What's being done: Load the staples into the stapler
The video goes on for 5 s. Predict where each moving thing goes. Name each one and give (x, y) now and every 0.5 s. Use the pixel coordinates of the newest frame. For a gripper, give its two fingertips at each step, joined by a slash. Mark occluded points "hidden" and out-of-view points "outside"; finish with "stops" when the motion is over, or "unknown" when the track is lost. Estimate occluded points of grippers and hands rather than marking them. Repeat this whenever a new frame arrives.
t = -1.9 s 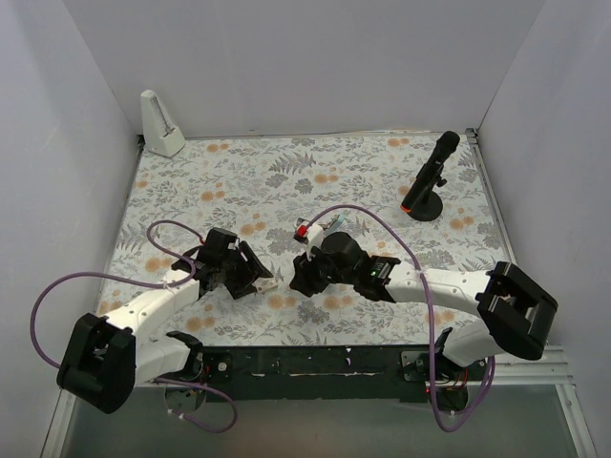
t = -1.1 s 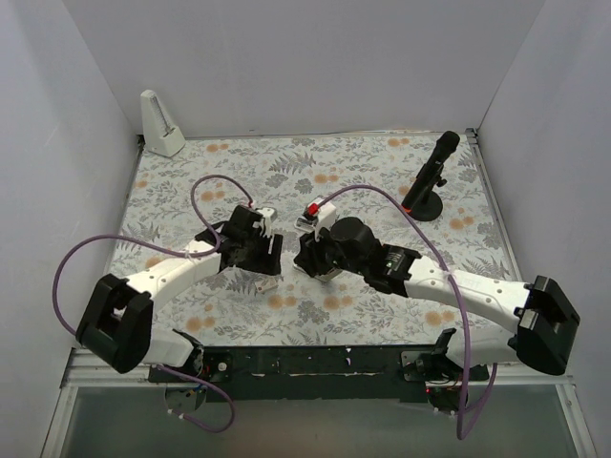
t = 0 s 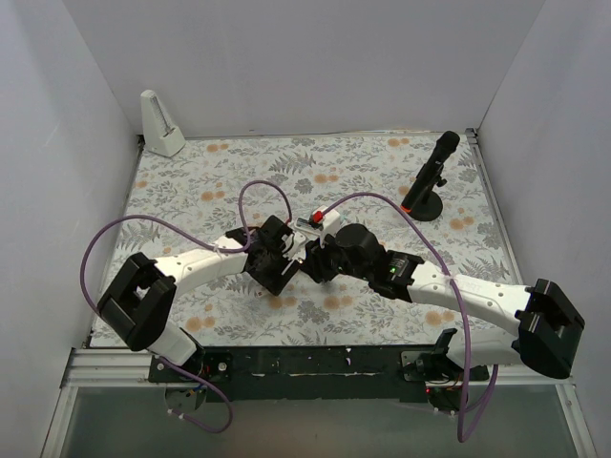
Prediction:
robot's left gripper: (263, 278)/(279, 292) (261, 288)/(271, 297) (266, 282)/(272, 288) (273, 265)/(280, 272) (279, 267)/(285, 275) (282, 266)/(287, 274) (281, 267)/(287, 275) (279, 267)/(285, 275) (272, 268)/(278, 275) (261, 260)/(268, 266) (256, 254)/(263, 260)
robot's right gripper: (300, 266)/(309, 258) (302, 266)/(311, 258) (303, 264)/(313, 257) (301, 261)/(311, 254) (287, 260)/(296, 254) (285, 261)/(293, 256) (287, 259)/(289, 258) (286, 258)/(287, 258) (280, 258)/(280, 258) (273, 245)/(273, 245) (279, 234)/(280, 233)

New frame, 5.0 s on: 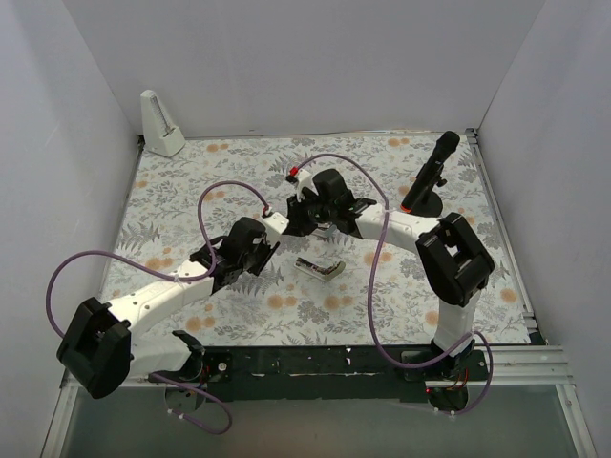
robot's left gripper: (256, 252)/(264, 258) (261, 253)/(269, 259) (263, 252)/(270, 259) (263, 252)/(271, 259) (264, 253)/(272, 260) (264, 255)/(271, 261) (261, 256)/(272, 265) (240, 242)/(270, 250) (245, 257)/(259, 245) (256, 259)/(263, 250) (257, 255)/(262, 248)
robot's right gripper: (280, 232)/(282, 230) (275, 237)/(280, 233) (274, 243)/(278, 239) stops

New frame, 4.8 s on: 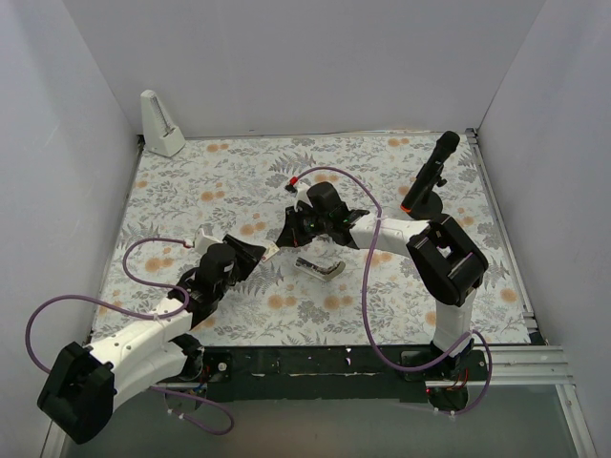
white staple box sleeve: (269, 252) (269, 252) (269, 253) (269, 252) (268, 252) (265, 253) (257, 252) (241, 256) stops
robot's left gripper: (257, 255)/(263, 248) (257, 256)/(262, 248) (256, 256)/(261, 249) (257, 255)/(260, 250) (257, 254)/(257, 253) (252, 255)/(253, 254) (244, 253)/(245, 252) (231, 254)/(231, 253) (218, 266)/(226, 252) (209, 248)/(227, 226) (197, 220)/(228, 209)
robot's right gripper: (277, 242)/(277, 242) (277, 243)/(277, 243) (276, 243)/(276, 243) (277, 243)/(277, 243) (277, 244)/(277, 244) (279, 242)/(279, 242) (280, 239)/(280, 239) (279, 239)/(279, 239) (276, 238)/(276, 238) (276, 238)/(286, 233) (283, 249)/(300, 237)

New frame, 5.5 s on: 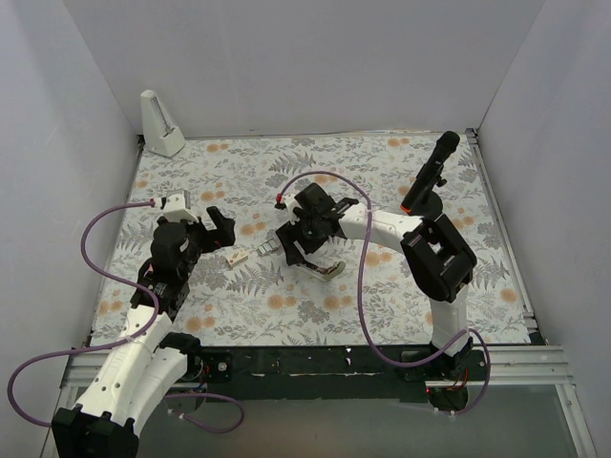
robot's left gripper: (199, 225)/(232, 219) (200, 225)/(233, 220) (201, 225)/(234, 220) (201, 225)/(234, 220) (207, 230)/(239, 224) (232, 236)/(259, 224) (268, 248)/(295, 238) (266, 255)/(292, 246) (256, 253)/(282, 243) (250, 241)/(276, 230) (259, 244)/(274, 239)
robot's right gripper: (288, 263)/(304, 249) (286, 275)/(299, 259) (290, 288)/(301, 270) (293, 294)/(303, 276) (283, 254)/(301, 232) (340, 208)/(370, 199) (364, 216)/(396, 210) (367, 215)/(399, 210) (369, 216)/(400, 211) (368, 218)/(398, 213) (365, 220)/(395, 214)

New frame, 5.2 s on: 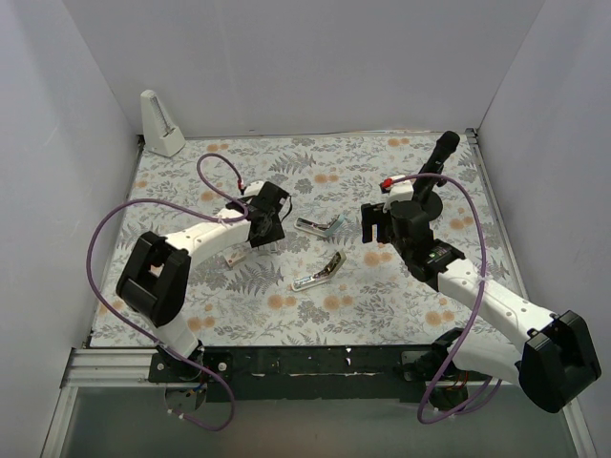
robot's left gripper: (262, 241)/(274, 237) (267, 242)/(274, 240) (268, 244)/(274, 242) (269, 244)/(276, 243) (270, 245)/(275, 244) (269, 241)/(274, 240) (283, 233)/(287, 234) (308, 263)/(311, 266) (311, 278)/(313, 281) stops
robot's right gripper: (364, 221)/(393, 215) (362, 222)/(392, 215) (362, 222)/(392, 215) (362, 222)/(391, 215) (362, 222)/(391, 215) (361, 222)/(391, 215) (360, 222)/(389, 214) (364, 231)/(393, 223) stops

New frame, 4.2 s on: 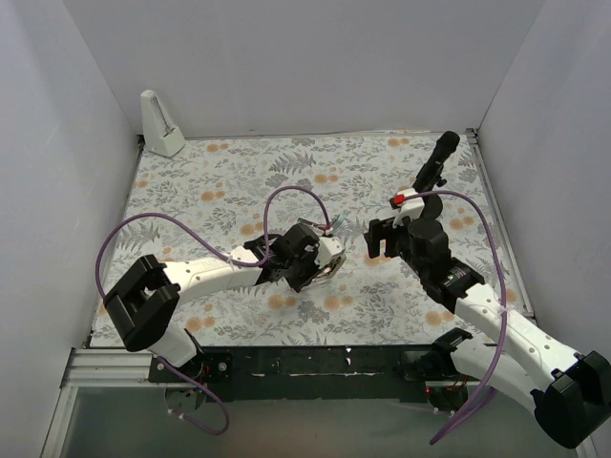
robot's left gripper: (307, 279)/(310, 283) (309, 274)/(311, 278) (307, 277)/(309, 280) (309, 274)/(311, 278) (308, 275)/(310, 279) (308, 276)/(310, 280) (307, 277)/(309, 281) (308, 278)/(310, 281) (308, 277)/(311, 282) (303, 274)/(309, 284) (291, 255)/(312, 265)
robot's right gripper: (366, 233)/(394, 224) (366, 233)/(394, 224) (366, 233)/(394, 224) (365, 234)/(394, 225) (365, 234)/(393, 225) (364, 234)/(393, 225) (365, 234)/(393, 225) (365, 234)/(393, 225) (364, 234)/(392, 225) (364, 235)/(391, 225) (351, 245)/(375, 232)

